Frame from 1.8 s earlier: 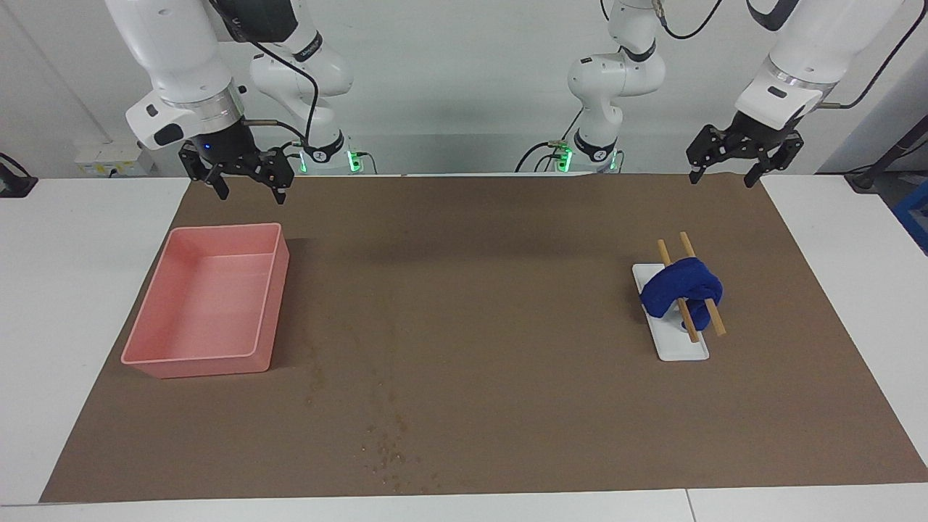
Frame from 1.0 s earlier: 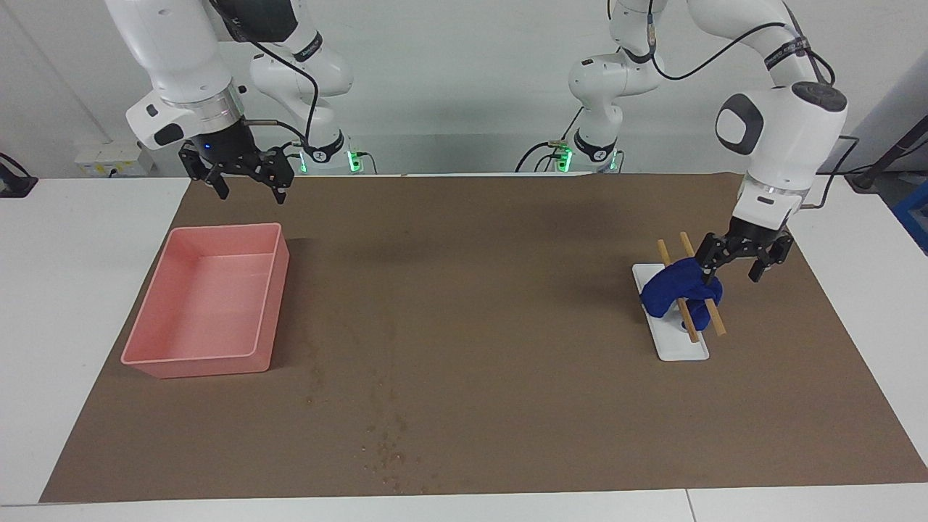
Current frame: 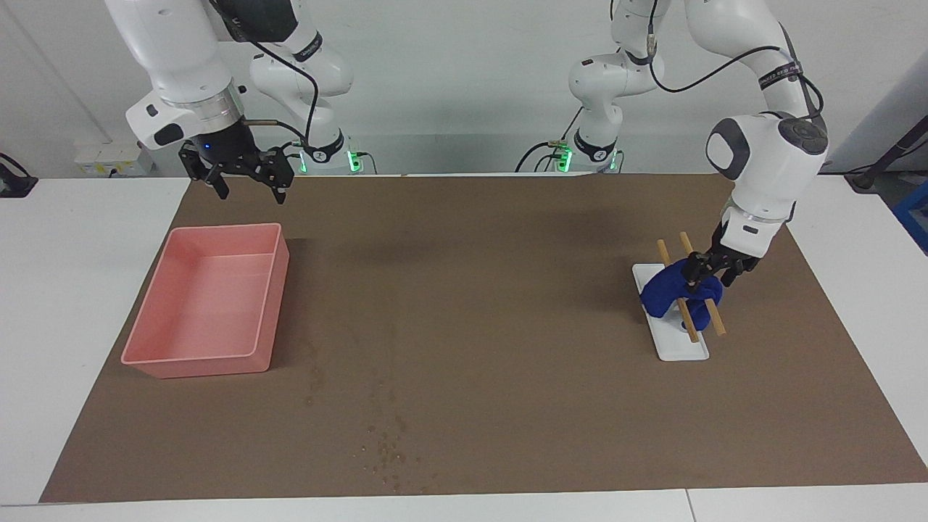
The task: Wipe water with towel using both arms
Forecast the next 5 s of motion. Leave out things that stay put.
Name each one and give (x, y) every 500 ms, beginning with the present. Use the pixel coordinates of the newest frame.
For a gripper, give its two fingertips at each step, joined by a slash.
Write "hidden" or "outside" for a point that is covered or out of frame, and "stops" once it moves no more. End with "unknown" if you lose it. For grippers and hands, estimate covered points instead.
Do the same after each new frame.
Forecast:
blue towel: (683, 290) (683, 290) (683, 291) (686, 278) (662, 261) (568, 246) (504, 245) (472, 240) (466, 216) stops
robot's left gripper: (691, 292)/(724, 286) (693, 290)/(720, 284) (705, 290)/(714, 288) (709, 279)/(716, 277) (696, 249)/(698, 245) (590, 238)/(588, 232) (530, 230)/(525, 224) (492, 217)/(489, 211) (486, 194)/(483, 187) (486, 191)/(482, 186) (472, 190)/(470, 185)
robot's right gripper: (228, 195)/(280, 199) (224, 195)/(276, 200) (218, 195)/(271, 201) (223, 195)/(275, 200) (280, 192)/(326, 202) (380, 187)/(404, 206) (444, 190)/(463, 212) (455, 195)/(473, 217) (439, 211)/(451, 233) (447, 205)/(461, 230) (451, 209)/(463, 228)

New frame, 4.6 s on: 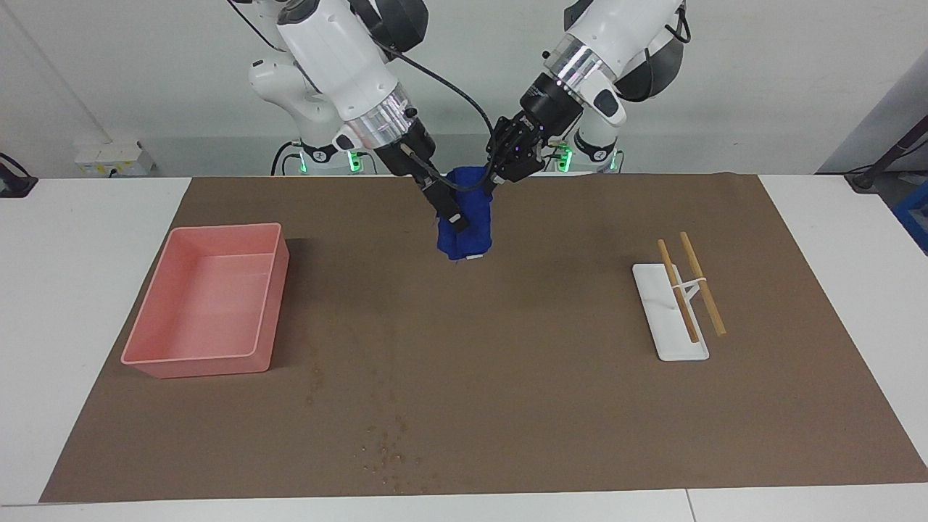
blue towel: (465, 213) (458, 213) (458, 213) (444, 223) (398, 267) (339, 339) (291, 374) (298, 365) (309, 321) (313, 282) (333, 267)
robot's left gripper: (483, 191)/(480, 185) (473, 190)/(470, 185) (474, 191)/(471, 185) (491, 202)/(481, 184) (554, 224)/(551, 209) (592, 230)/(618, 216) (657, 205)/(707, 204) (692, 193)/(744, 192) (698, 193)/(748, 192) stops
robot's right gripper: (448, 204)/(463, 228) (453, 213)/(462, 228) (455, 221)/(457, 225) (449, 227)/(452, 230) (392, 272)/(397, 274) (339, 343)/(347, 343) (289, 372)/(297, 372) (302, 362)/(309, 362) (315, 315)/(321, 315) (317, 273)/(323, 273) (339, 255)/(345, 255)

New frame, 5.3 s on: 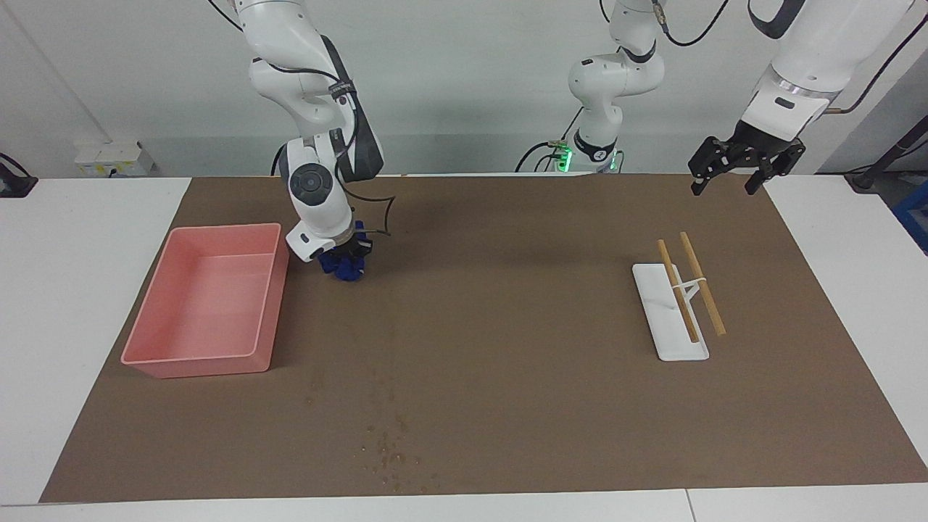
blue towel: (344, 260) (354, 284) (311, 249) (242, 272) (215, 292) (221, 297) stops
robot's right gripper: (347, 259)/(353, 260) (354, 286)/(360, 286) (306, 253)/(313, 254) (214, 263)/(222, 262) (215, 304)/(223, 303) (212, 292)/(239, 289) (176, 273)/(223, 273) (186, 227)/(238, 233) (192, 200)/(247, 205) (186, 186)/(241, 191) (181, 186)/(236, 192)

